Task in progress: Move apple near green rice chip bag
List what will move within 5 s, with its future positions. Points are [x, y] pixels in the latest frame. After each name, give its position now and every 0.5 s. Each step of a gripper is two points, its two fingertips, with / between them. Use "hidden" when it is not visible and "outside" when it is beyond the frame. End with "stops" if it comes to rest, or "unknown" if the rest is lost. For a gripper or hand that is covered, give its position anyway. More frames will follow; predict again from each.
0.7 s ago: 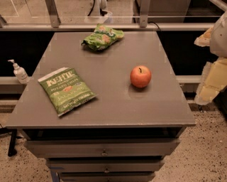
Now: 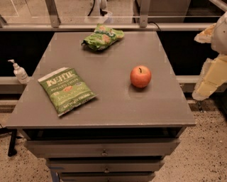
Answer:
red apple: [140, 76] [140, 76] [140, 76] [140, 76] [140, 77] [140, 77] [141, 75] [142, 71] [144, 66] [141, 60] [133, 47]
robot gripper with yellow fingers: [195, 97]/[195, 39] [176, 95]/[181, 44] [157, 93]/[166, 49] [142, 91]/[155, 54] [138, 88]/[148, 60] [133, 86]/[142, 65] [133, 83]/[140, 65] [134, 80]/[142, 62] [137, 75]/[144, 57] [133, 69]/[141, 51] [125, 56]/[133, 38]

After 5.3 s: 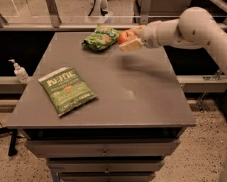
red apple: [127, 39] [121, 38] [114, 37] [114, 39] [115, 42] [115, 43] [115, 43] stops
robot gripper with yellow fingers: [120, 48]/[128, 30] [114, 46]/[122, 29] [108, 44]/[116, 28] [108, 47]/[116, 31] [109, 50]/[116, 34] [110, 51]/[116, 35] [109, 51]/[115, 35] [109, 51]/[115, 35] [109, 51]/[115, 34] [109, 56]/[118, 30] [109, 57]/[120, 28]

